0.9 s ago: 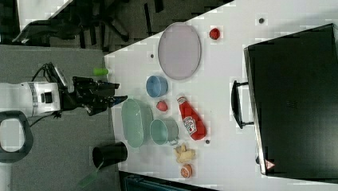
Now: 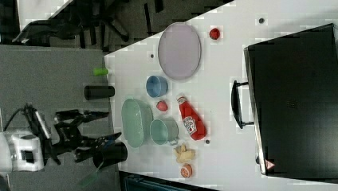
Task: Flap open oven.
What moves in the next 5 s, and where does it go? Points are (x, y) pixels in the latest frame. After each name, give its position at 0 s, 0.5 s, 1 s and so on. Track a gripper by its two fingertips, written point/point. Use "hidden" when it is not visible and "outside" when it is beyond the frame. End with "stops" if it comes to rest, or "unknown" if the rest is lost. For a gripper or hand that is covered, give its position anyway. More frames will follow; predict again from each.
oven door with black handle: (248, 104) (248, 104) (248, 104) (248, 104) (248, 104) (248, 104) (247, 104) (244, 104) (240, 104) stops
robot gripper: (109, 114)/(122, 133) (138, 115)/(142, 133) (167, 115)/(163, 132) (195, 115)/(184, 131) (218, 113)/(209, 124) (242, 111)/(235, 116) (251, 109)/(246, 111) (247, 107)/(243, 108) (234, 104)/(231, 106) (229, 104)/(226, 105) (230, 106)/(227, 107)

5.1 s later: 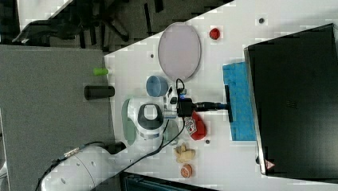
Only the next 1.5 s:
robot gripper: (230, 106)/(227, 107) (201, 102)/(200, 104) (153, 104)/(154, 107) (126, 104)/(129, 109)

